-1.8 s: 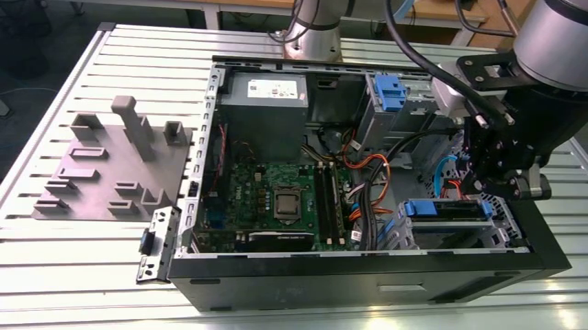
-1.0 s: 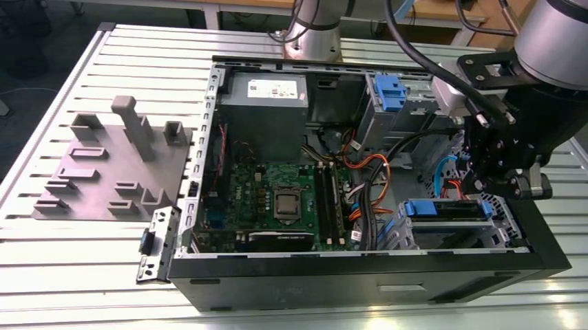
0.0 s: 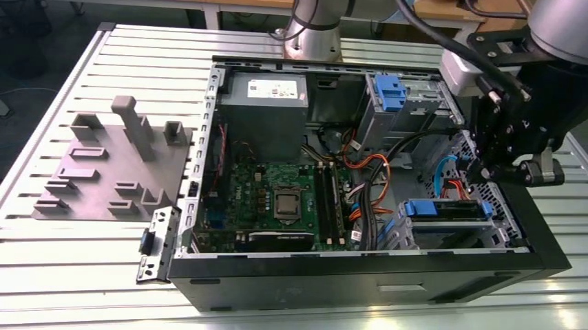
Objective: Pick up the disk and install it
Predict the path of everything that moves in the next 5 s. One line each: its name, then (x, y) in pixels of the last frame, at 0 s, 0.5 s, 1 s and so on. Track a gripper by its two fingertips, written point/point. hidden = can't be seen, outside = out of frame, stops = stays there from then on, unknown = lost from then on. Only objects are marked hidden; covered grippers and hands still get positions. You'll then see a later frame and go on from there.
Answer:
gripper: (478, 177)/(478, 177) (475, 175)/(475, 175) (471, 174)/(471, 175) (471, 174)/(471, 175) (471, 171)/(472, 172) (473, 165)/(473, 166) (470, 160)/(470, 160) (466, 156)/(466, 156) (462, 156)/(462, 156) (462, 156)/(463, 159) (461, 154)/(465, 163)

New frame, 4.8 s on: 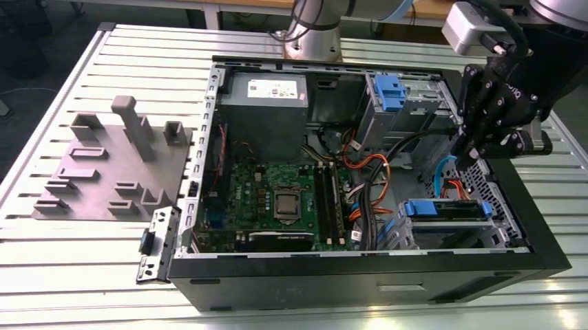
gripper: (461, 154)/(465, 163) (460, 155)/(465, 164) (459, 160)/(463, 168) (458, 163)/(462, 171) (459, 166)/(460, 169) (458, 166)/(460, 169) (457, 164)/(459, 168) (457, 168)/(458, 172) (454, 173)/(456, 177) (453, 176)/(455, 180) (451, 177)/(453, 181)

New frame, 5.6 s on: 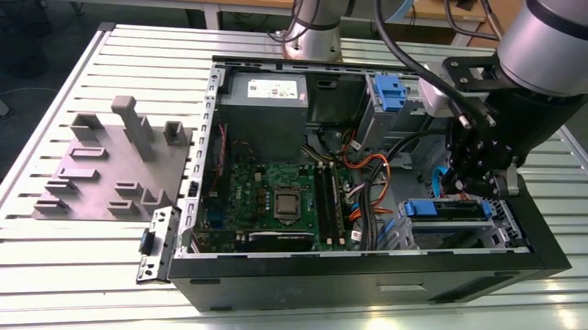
gripper: (452, 185)/(453, 189) (452, 187)/(454, 191) (452, 187)/(454, 191) (452, 188)/(453, 192) (452, 190)/(454, 195) (452, 192)/(454, 196) (452, 194)/(453, 199) stops

